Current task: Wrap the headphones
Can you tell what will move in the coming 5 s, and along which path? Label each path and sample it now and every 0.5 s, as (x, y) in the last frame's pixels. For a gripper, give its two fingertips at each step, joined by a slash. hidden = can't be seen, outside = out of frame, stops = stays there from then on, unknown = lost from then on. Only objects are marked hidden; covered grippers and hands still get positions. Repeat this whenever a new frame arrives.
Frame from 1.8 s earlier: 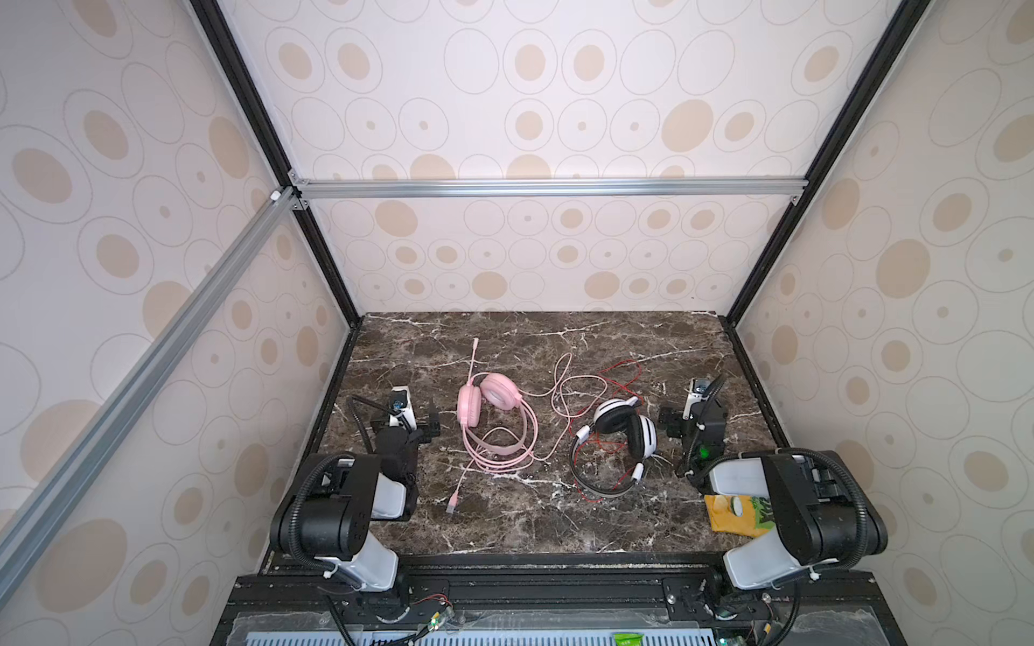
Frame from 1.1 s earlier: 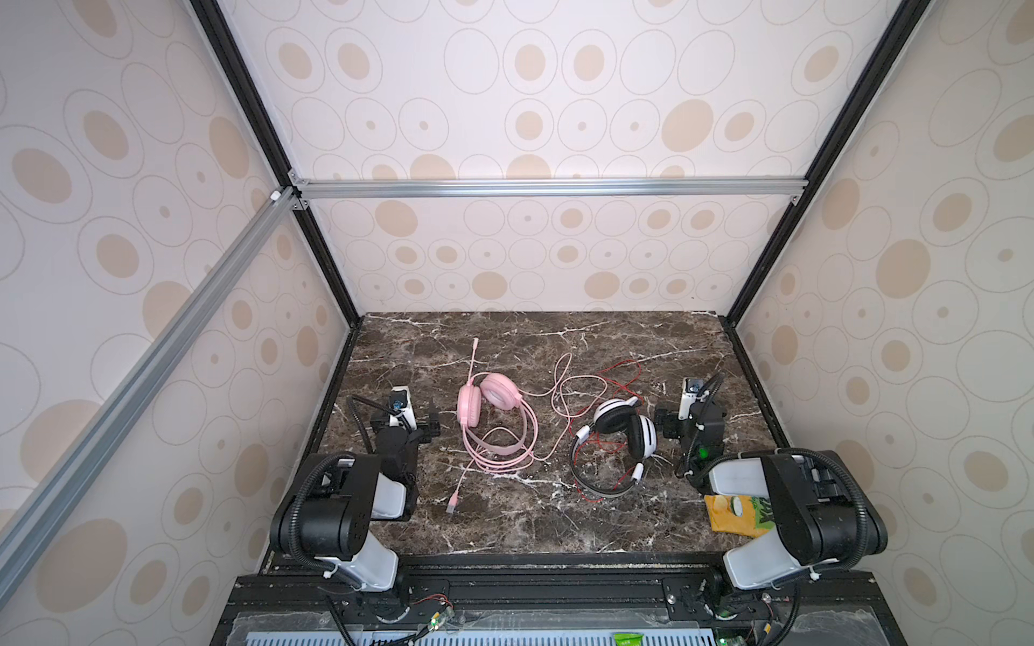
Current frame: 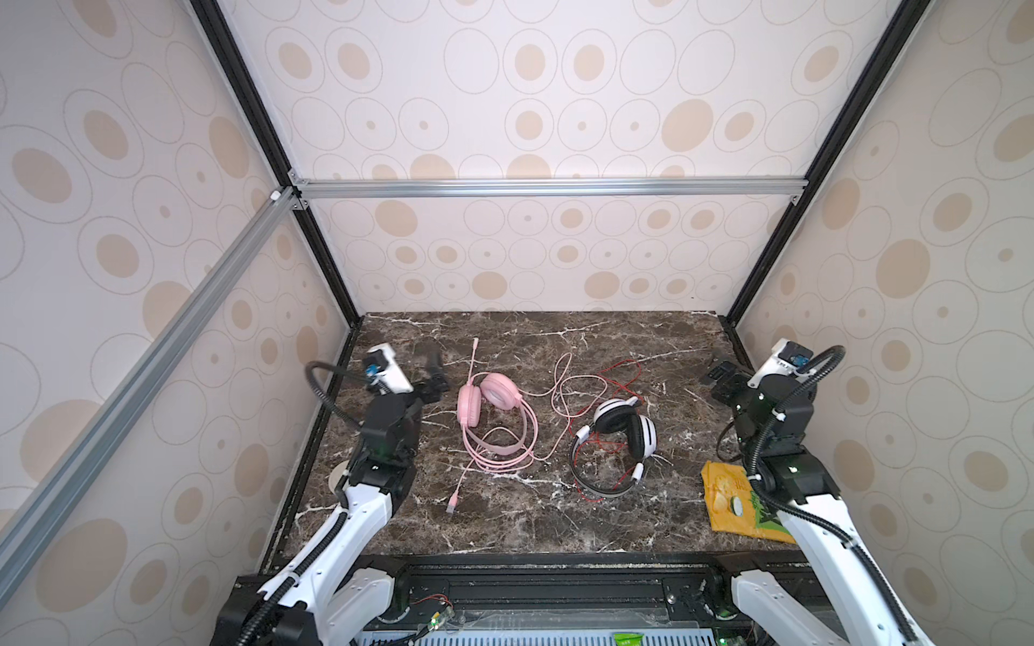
pink wired headphones: (498, 420) (498, 420) (498, 420) (498, 419) (497, 412) (491, 392) (511, 378) (515, 375) (517, 374) (528, 371) (530, 371)
robot's left gripper: (396, 361)/(437, 350) (407, 388)/(453, 384) (423, 421)/(464, 426) (421, 421)/(462, 427) (415, 425)/(455, 422) (446, 426)/(476, 405) (459, 450)/(490, 420) (487, 443)/(517, 413) (493, 438)/(517, 412) (502, 437)/(520, 416) (503, 439)/(522, 416)
robot's right gripper: (721, 350)/(763, 373) (570, 396)/(607, 389) (497, 387)/(520, 374) (483, 388)/(502, 375) (511, 384)/(521, 380) (518, 369)/(532, 367) (550, 362)/(566, 362) (552, 361)/(567, 361) (557, 362)/(572, 362) (568, 360)/(584, 362) (572, 363)/(588, 366)

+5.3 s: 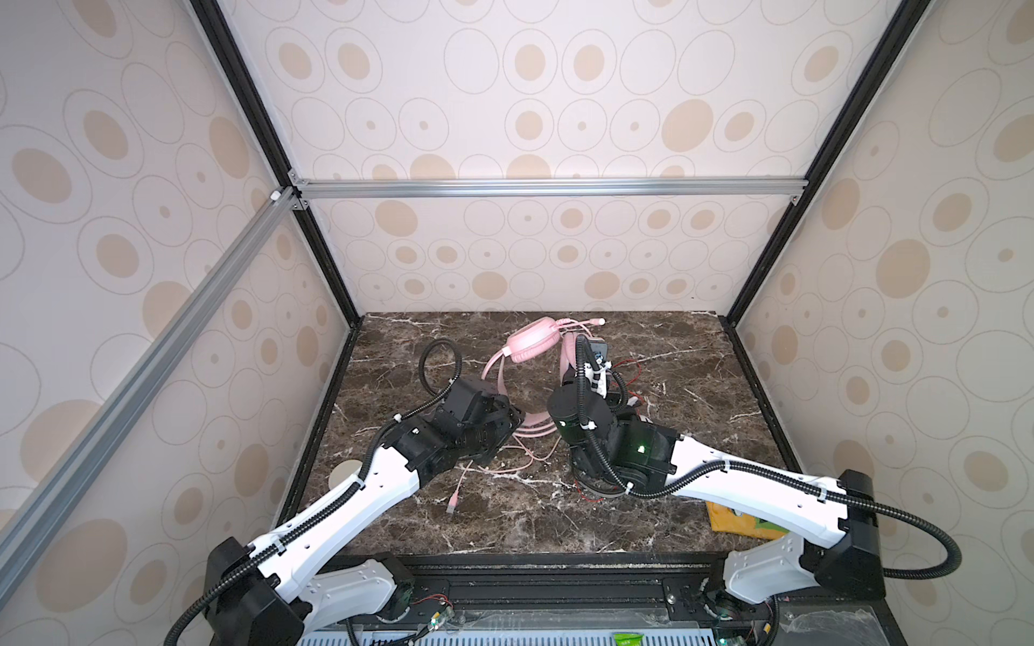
pink wired headphones: (532, 371) (532, 371) (527, 370) (489, 361) (479, 339) (450, 294) (441, 279) (452, 264) (454, 263) (477, 309) (487, 343)
robot's left gripper: (502, 440)/(523, 414) (500, 439)/(521, 413) (509, 426)/(510, 424) (459, 414)/(460, 412) (432, 377)/(435, 375) (406, 355)/(409, 353) (420, 342)/(421, 339) (433, 329)/(435, 326) (435, 321)/(436, 318) (428, 345)/(430, 343) (415, 378)/(418, 377)
robot's right gripper: (572, 363)/(588, 365) (571, 363)/(586, 365) (570, 365)/(586, 367) (604, 383)/(638, 375) (628, 369)/(658, 369) (597, 408)/(617, 411) (560, 420)/(578, 406) (549, 404)/(564, 391) (556, 388)/(560, 385) (580, 409)/(581, 408) (625, 445)/(626, 445)

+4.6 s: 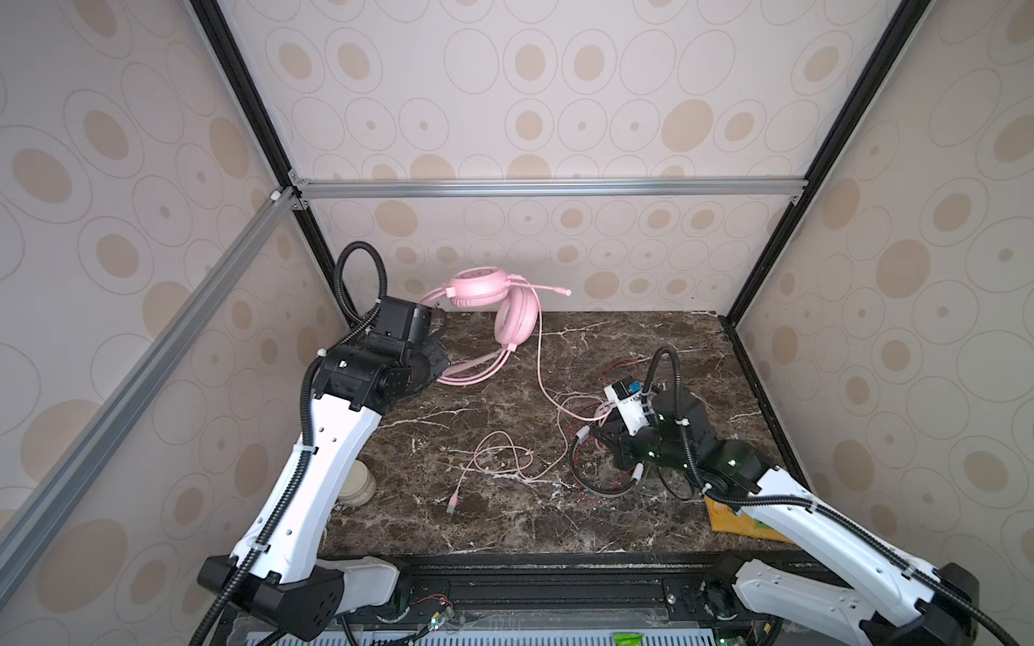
pink wired headphones: (483, 321) (489, 351) (495, 382) (517, 411) (541, 438) (557, 454) (572, 468) (557, 403) (539, 340) (527, 322) (508, 344)
robot's left gripper: (427, 365)/(429, 364) (417, 390)/(419, 389) (424, 403)/(427, 402) (459, 415)/(462, 415) (470, 435)/(473, 435) (492, 451)/(495, 451) (504, 458)/(507, 459) (500, 419)/(503, 419) (464, 350)/(467, 349) (452, 339)/(455, 338) (442, 350)/(445, 349)
robot's right gripper: (592, 428)/(593, 427) (632, 437)/(632, 436) (616, 405)/(616, 404) (598, 331)/(599, 331) (578, 313)/(579, 312) (556, 302)/(556, 301) (565, 308)/(565, 308) (570, 387)/(579, 386) (592, 411)/(606, 406) (570, 406)/(585, 402) (539, 399)/(554, 393)

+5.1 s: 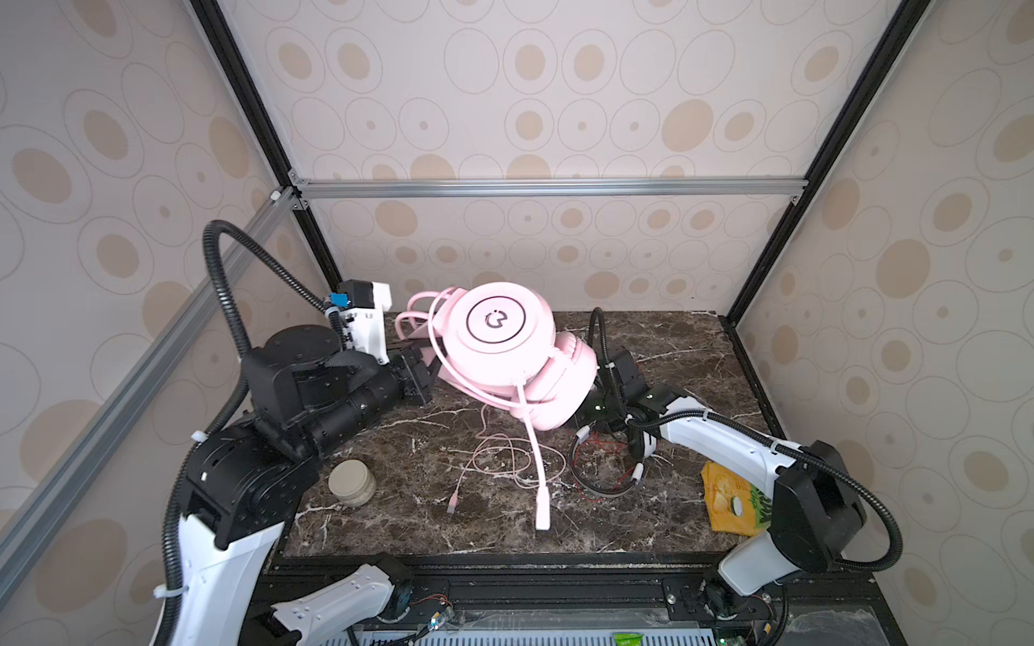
pink wired headphones: (502, 352) (537, 336) (530, 333) (519, 328) (513, 326) (509, 323) (504, 315) (495, 298) (487, 298) (479, 345) (493, 372)
robot's left gripper: (449, 341)/(452, 341) (471, 348)/(474, 347) (453, 348)/(456, 348) (447, 346)/(450, 345) (443, 342)/(446, 341) (442, 342)/(445, 341) (435, 339)/(438, 338) (426, 322)/(429, 321) (420, 324)/(423, 323) (412, 366)/(415, 365) (407, 395)/(410, 394)
robot's right gripper: (543, 407)/(557, 401) (542, 424)/(553, 419) (512, 422)/(526, 422) (495, 394)/(507, 397) (484, 385)/(492, 387) (480, 382)/(481, 383) (501, 415)/(502, 415) (535, 458)/(536, 457) (593, 463)/(594, 462) (565, 466)/(566, 466) (566, 422)/(567, 422)

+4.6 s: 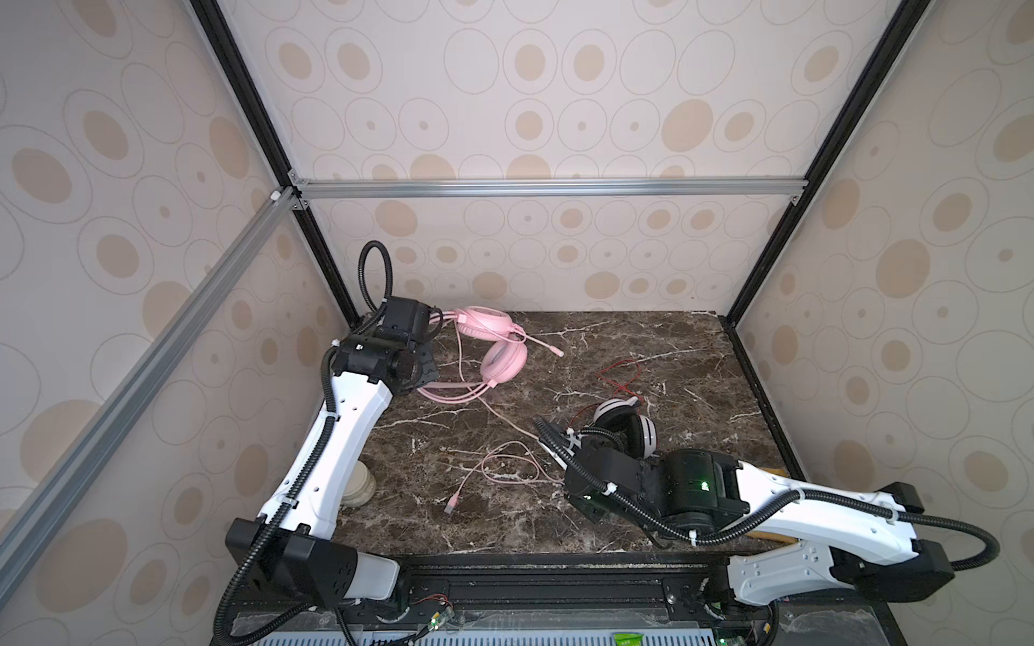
pink wired headphones: (478, 352) (495, 375) (512, 398) (528, 422) (535, 424) (544, 431) (555, 442) (556, 440) (546, 413) (530, 360) (529, 349)
robot's left gripper: (410, 374)/(413, 373) (412, 398)/(415, 397) (434, 407)/(437, 407) (468, 418)/(470, 418) (478, 422)/(481, 422) (478, 425)/(481, 425) (491, 436)/(493, 436) (493, 435)/(495, 436) (480, 403)/(482, 402) (458, 365)/(461, 364) (461, 365)/(464, 364)
robot's right gripper: (561, 464)/(561, 464) (564, 419)/(565, 418) (577, 394)/(578, 393) (561, 405)/(561, 404) (530, 437)/(530, 437) (545, 389)/(545, 388) (562, 354)/(562, 353) (559, 374)/(559, 374) (576, 411)/(589, 399) (593, 442)/(608, 434) (566, 425)/(581, 421)

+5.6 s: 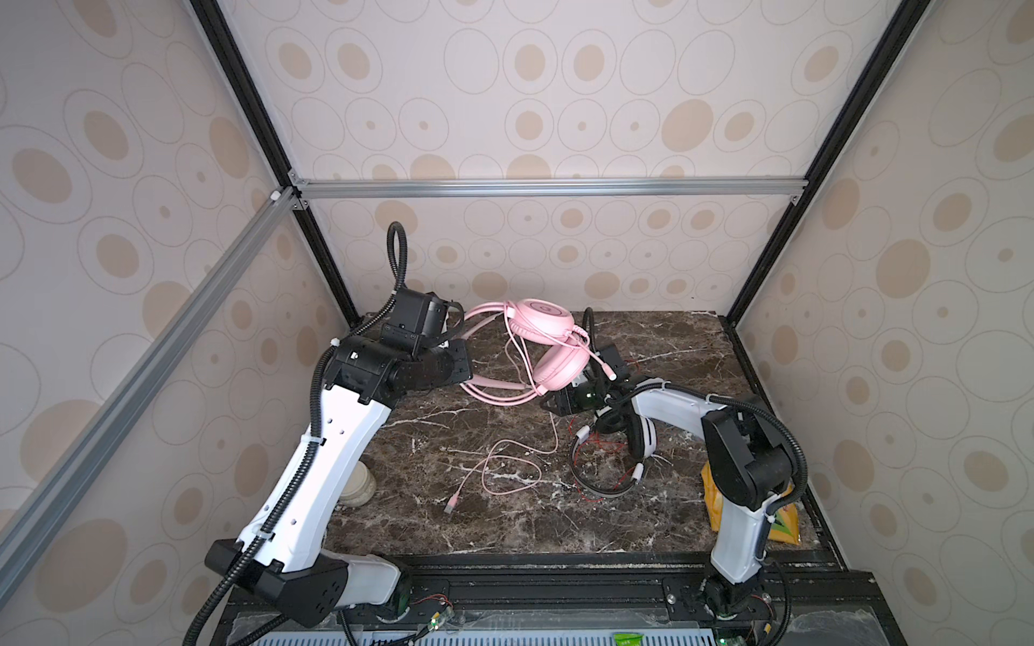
pink wired headphones: (530, 349) (530, 348) (529, 336) (523, 295) (502, 283) (484, 294) (468, 309) (482, 347) (518, 381) (526, 397) (523, 390)
robot's left gripper: (462, 365)/(465, 364) (463, 362)/(465, 361) (462, 361)/(465, 360) (456, 315)/(459, 314) (437, 312)/(440, 310) (422, 325)/(425, 324) (402, 345)/(404, 344) (416, 372)/(419, 371) (440, 380)/(442, 380) (465, 392)/(467, 392) (452, 387)/(455, 387)
robot's right gripper: (540, 401)/(554, 398) (536, 404)/(549, 400) (538, 399)/(538, 399) (548, 414)/(548, 414) (571, 425)/(571, 425) (576, 431)/(576, 431) (586, 453)/(587, 453) (571, 423)/(572, 423) (600, 376)/(600, 375) (595, 365)/(595, 364) (591, 362)/(592, 361)

